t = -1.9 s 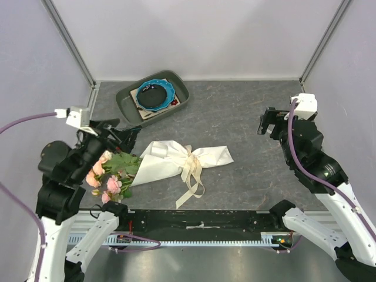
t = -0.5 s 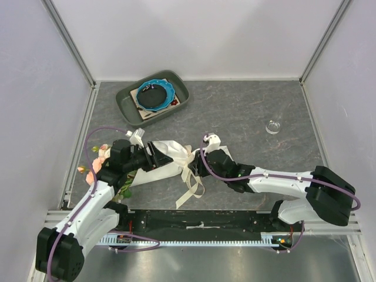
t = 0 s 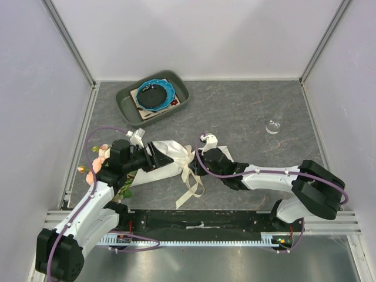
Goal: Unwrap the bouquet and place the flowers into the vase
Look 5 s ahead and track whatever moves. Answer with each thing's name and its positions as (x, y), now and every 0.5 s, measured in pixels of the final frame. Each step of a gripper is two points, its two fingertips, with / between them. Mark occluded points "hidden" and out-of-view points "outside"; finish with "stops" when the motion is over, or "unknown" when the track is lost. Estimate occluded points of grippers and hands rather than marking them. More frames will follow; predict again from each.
cream ribbon: (191, 175) (191, 175) (191, 175) (189, 177) (188, 169) (189, 154) (192, 136) (194, 136) (191, 145) (190, 149) (190, 149)
robot's left gripper: (166, 163)/(173, 160) (167, 163)/(173, 161) (169, 165)/(174, 163) (174, 161)/(177, 159) (173, 166)/(174, 165) (173, 167)/(174, 167) (171, 167)/(175, 165) (170, 166)/(176, 162) (171, 162)/(177, 158) (175, 164)/(179, 161) (179, 166)/(182, 164)
robot's right gripper: (189, 165)/(192, 164) (188, 163)/(191, 162) (189, 164)/(189, 164) (186, 155)/(186, 155) (186, 139)/(186, 139) (189, 102)/(189, 102) (198, 58)/(198, 58) (202, 61)/(202, 61) (205, 130)/(217, 129) (197, 162)/(202, 159) (190, 166)/(195, 163)

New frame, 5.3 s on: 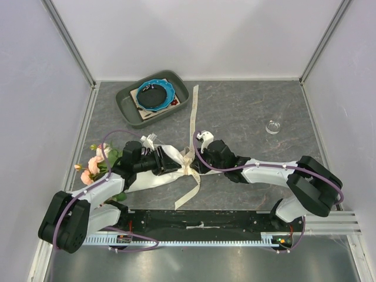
cream ribbon: (190, 149) (196, 146) (200, 140) (202, 138) (204, 145) (204, 152) stops
robot's right gripper: (190, 166)/(192, 165) (197, 161)/(197, 161) (208, 150)/(208, 150) (221, 143)/(221, 143) (213, 158)/(213, 158) (199, 176)/(209, 170) (179, 157)/(190, 154) (181, 160)/(188, 158) (186, 163)/(186, 163) (175, 150)/(175, 150) (176, 149)/(185, 145)

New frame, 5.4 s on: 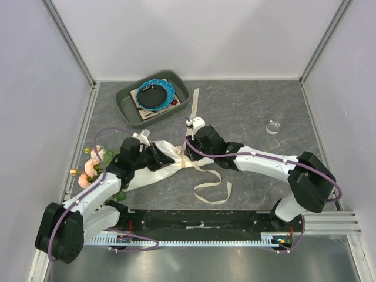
bunch of pink roses: (114, 173) (114, 173) (114, 173) (114, 173) (114, 173) (115, 173) (117, 169) (118, 164) stops
robot's left gripper: (174, 161)/(174, 161) (172, 162)/(172, 162) (170, 156)/(171, 155) (169, 155)/(169, 155) (169, 156)/(170, 156) (169, 158)/(169, 157) (168, 156)/(168, 156) (165, 159)/(168, 156) (167, 158)/(169, 157) (176, 154)/(176, 153) (174, 155)/(174, 155)
robot's right gripper: (185, 153)/(189, 151) (183, 158)/(186, 156) (180, 158)/(185, 155) (179, 157)/(181, 156) (179, 157)/(183, 154) (181, 156)/(181, 156) (185, 147)/(185, 147) (182, 147)/(182, 147) (179, 152)/(182, 150) (183, 154)/(188, 151) (185, 157)/(188, 156)

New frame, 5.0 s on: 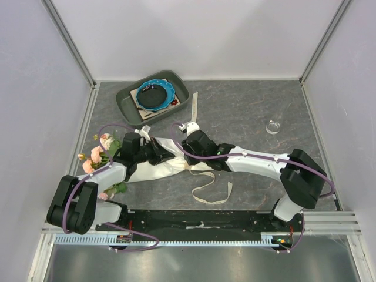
robot's left gripper: (174, 155)/(174, 155) (174, 157)/(174, 157) (173, 158)/(173, 158) (171, 159)/(171, 159) (171, 159)/(171, 159) (171, 163)/(174, 161) (178, 152)/(178, 152) (178, 155)/(178, 155) (178, 157)/(178, 157) stops
robot's right gripper: (185, 157)/(189, 155) (185, 158)/(187, 157) (186, 158)/(186, 158) (181, 158)/(181, 158) (183, 154)/(183, 154) (187, 157)/(190, 156) (184, 165)/(187, 164) (185, 163)/(189, 162) (181, 163)/(184, 162) (181, 156)/(181, 156) (180, 152)/(180, 152)

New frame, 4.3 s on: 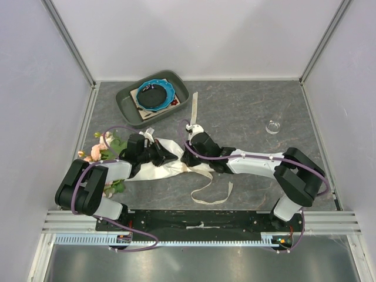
cream ribbon: (203, 155) (201, 156) (200, 156) (200, 157) (200, 157) (194, 146) (193, 111) (214, 89) (219, 99) (216, 114) (213, 118)
robot's left gripper: (177, 157)/(177, 157) (176, 159)/(176, 159) (176, 159)/(176, 159) (175, 160)/(175, 160) (175, 160)/(175, 160) (175, 161)/(175, 161) (173, 163)/(173, 163) (173, 163)/(173, 163) stops
robot's right gripper: (182, 159)/(182, 159) (180, 153)/(180, 153) (177, 155)/(183, 154) (179, 163)/(187, 161) (179, 165)/(181, 164) (176, 144)/(176, 144) (205, 42)/(205, 42) outside outside (204, 81)/(207, 81) (214, 113)/(231, 111)

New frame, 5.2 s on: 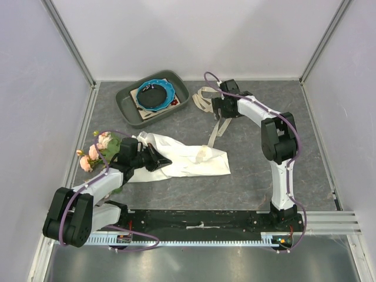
cream ribbon: (213, 118) (210, 118) (202, 110) (200, 103) (203, 76) (203, 92) (198, 94) (200, 85) (200, 87) (196, 98) (196, 99)
robot's left gripper: (171, 162)/(171, 162) (171, 162)/(171, 162) (171, 162)/(171, 162) (171, 161)/(171, 161) (171, 161)/(171, 161) (171, 160)/(171, 160) (171, 160)/(171, 160) (171, 160)/(171, 160) (171, 160)/(171, 160) (171, 158)/(172, 156) (166, 152)/(173, 148)
robot's right gripper: (218, 120)/(235, 117) (216, 121)/(228, 120) (212, 99)/(212, 99) (206, 73)/(206, 73) (208, 45)/(208, 45) (202, 67)/(202, 67) (190, 70)/(190, 70) (196, 40)/(196, 40) (197, 53)/(197, 53) (197, 83)/(201, 83) (206, 106)/(223, 106)

